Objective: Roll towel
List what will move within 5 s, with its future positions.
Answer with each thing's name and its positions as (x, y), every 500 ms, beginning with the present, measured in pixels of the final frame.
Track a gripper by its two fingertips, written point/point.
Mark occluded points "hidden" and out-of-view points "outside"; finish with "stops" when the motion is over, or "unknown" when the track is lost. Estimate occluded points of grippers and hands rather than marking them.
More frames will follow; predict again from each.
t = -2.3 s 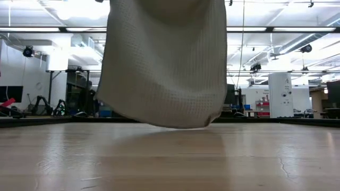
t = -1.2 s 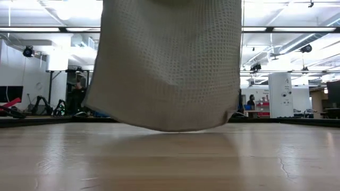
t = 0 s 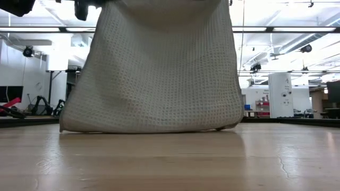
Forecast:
beige waffle towel: (159, 69) (160, 78) (160, 87) (158, 96) (157, 101) (156, 106) (154, 111) (153, 115) stops
robot's left gripper: outside (129, 9)/(130, 9) (133, 30)/(133, 30) (137, 48)/(137, 48) (132, 62)/(132, 62) (129, 73)/(129, 73) (128, 88)/(128, 88) (125, 95)/(126, 95) stops
robot's right gripper: outside (227, 20)/(227, 20) (223, 33)/(223, 33) (213, 57)/(213, 57) (207, 64)/(207, 64) (209, 78)/(209, 78) (204, 90)/(205, 90) (205, 94)/(205, 94) (204, 92)/(204, 92) stops

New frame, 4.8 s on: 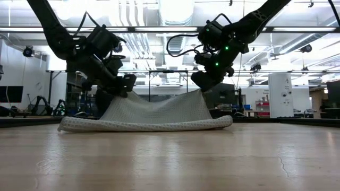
beige waffle towel: (152, 114) (152, 116) (150, 120) (148, 123) stops
robot's left gripper: (123, 95)/(126, 95) (122, 95)/(126, 96) (127, 98)/(131, 98) (133, 98)/(136, 98) (137, 75)/(140, 75) (126, 67)/(127, 66) (116, 74)/(117, 73) (85, 94)/(86, 92) (59, 98)/(62, 95) (69, 100)/(72, 96) (63, 106)/(66, 103)
robot's right gripper: (203, 91)/(203, 91) (203, 92)/(204, 91) (202, 93)/(205, 92) (205, 94)/(207, 93) (201, 78)/(203, 77) (205, 43)/(206, 43) (217, 46)/(218, 46) (221, 45)/(222, 46) (225, 53)/(225, 54) (226, 56)/(226, 56) (228, 61)/(229, 62)

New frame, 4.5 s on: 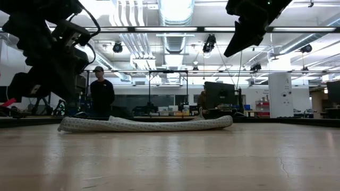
robot's left gripper: (69, 100)/(72, 96) (63, 106)/(66, 103) (61, 108)/(65, 105) (48, 107)/(53, 103) (46, 118)/(51, 114) (58, 114)/(60, 110) (57, 111)/(61, 106) (61, 107)/(63, 103) (62, 106)/(64, 102) (61, 108)/(63, 105) (60, 113)/(66, 103)
robot's right gripper: (226, 56)/(226, 56) (228, 61)/(229, 62) (244, 86)/(245, 86) (234, 80)/(236, 81) (233, 79)/(238, 83) stops

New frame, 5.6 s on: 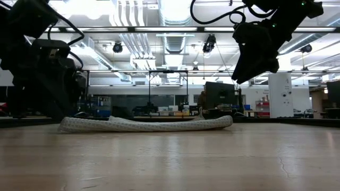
robot's left gripper: (60, 118)/(67, 107) (61, 124)/(68, 112) (60, 127)/(67, 114) (62, 131)/(69, 119) (63, 130)/(69, 118) (68, 122)/(70, 118) (69, 120)/(69, 120) (69, 120)/(70, 119) (69, 120)/(70, 119) (68, 121)/(69, 120) (66, 122)/(66, 121)

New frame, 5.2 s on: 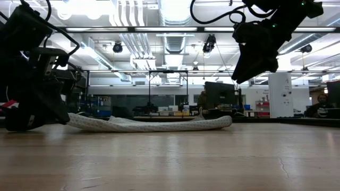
robot's right gripper: (233, 79)/(238, 83) (234, 80)/(237, 82) (234, 80)/(237, 82) (234, 79)/(236, 82) (224, 70)/(228, 76) (232, 81)/(238, 89) (226, 84)/(233, 93) (230, 93)/(237, 100) (225, 121)/(232, 126) (218, 124)/(225, 129) (220, 122)/(223, 124)

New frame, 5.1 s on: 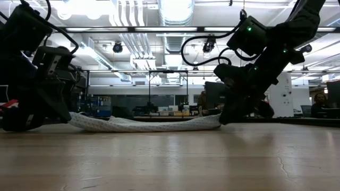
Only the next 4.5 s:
beige waffle towel: (146, 124) (151, 119) (156, 114) (160, 109) (161, 105) (161, 103) (163, 102) (165, 103) (167, 105) (164, 112)
robot's left gripper: (66, 121)/(67, 121) (74, 110)/(74, 109) (87, 99)/(87, 99) (105, 83)/(105, 83) (108, 73)/(108, 72) (110, 68)/(110, 68) (110, 71)/(110, 71) (112, 75)/(113, 75) (119, 78)/(119, 78) (116, 85)/(116, 85)
robot's right gripper: (221, 123)/(222, 123) (222, 118)/(222, 118) (230, 96)/(230, 96) (224, 91)/(224, 91) (221, 91)/(221, 91) (215, 86)/(215, 86) (216, 87)/(216, 88) (211, 81)/(211, 81) (213, 83)/(213, 83) (200, 99)/(200, 99)

